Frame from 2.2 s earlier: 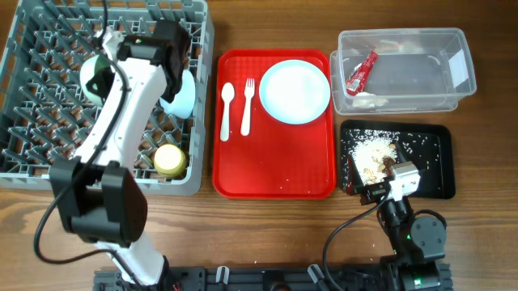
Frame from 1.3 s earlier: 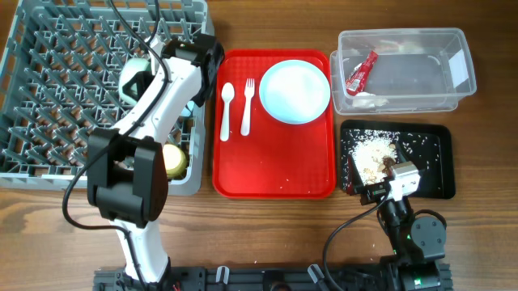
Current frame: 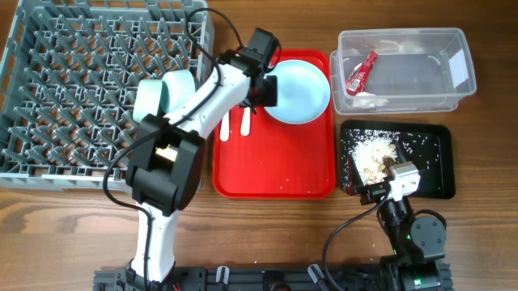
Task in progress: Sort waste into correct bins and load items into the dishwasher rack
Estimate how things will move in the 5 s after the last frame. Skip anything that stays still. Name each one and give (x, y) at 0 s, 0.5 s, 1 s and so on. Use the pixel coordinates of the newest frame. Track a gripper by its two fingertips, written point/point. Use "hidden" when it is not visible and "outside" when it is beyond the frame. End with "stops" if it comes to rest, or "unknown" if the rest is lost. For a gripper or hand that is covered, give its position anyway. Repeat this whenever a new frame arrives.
white plastic fork: (248, 107) (248, 107) (246, 108) (226, 102) hidden hidden hidden hidden hidden hidden (128, 129)
white plastic spoon: (227, 111) (227, 111) (227, 111) (227, 111) (227, 111) (227, 111) (227, 111) (227, 111) (224, 111) (166, 116) (122, 120)
robot's left gripper: (254, 99)/(271, 99) (235, 93)/(251, 96) (248, 104)/(248, 104) (237, 94)/(237, 94) (118, 101)/(118, 101) (91, 100)/(134, 101) (205, 78)/(227, 82) (220, 101)/(241, 100) (229, 111)/(229, 111) (118, 78)/(118, 78) (99, 100)/(120, 103)

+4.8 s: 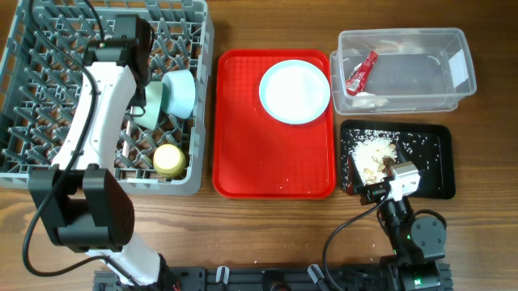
light blue plate: (295, 91) (295, 91) (295, 91) (289, 103) hidden hidden hidden hidden (96, 72) (102, 74) (105, 77)
robot's left gripper: (108, 103)/(108, 103) (143, 55)/(163, 57) (247, 83)/(265, 84) (260, 104)/(260, 104) (172, 57)/(172, 57) (64, 63)/(64, 63) (47, 55)/(47, 55) (43, 65)/(43, 65) (42, 59)/(42, 59) (64, 65)/(65, 65) (97, 64)/(122, 68)

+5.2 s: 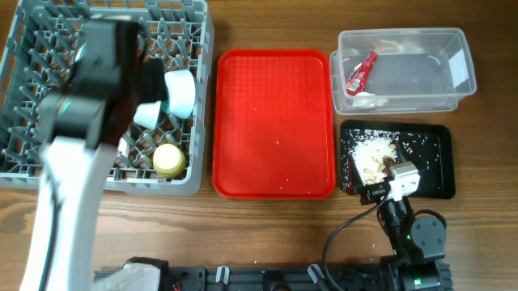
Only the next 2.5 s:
robot's left gripper: (100, 77)/(150, 75) (98, 150)/(157, 149) (126, 140)/(176, 147) (160, 151)/(201, 160) stops

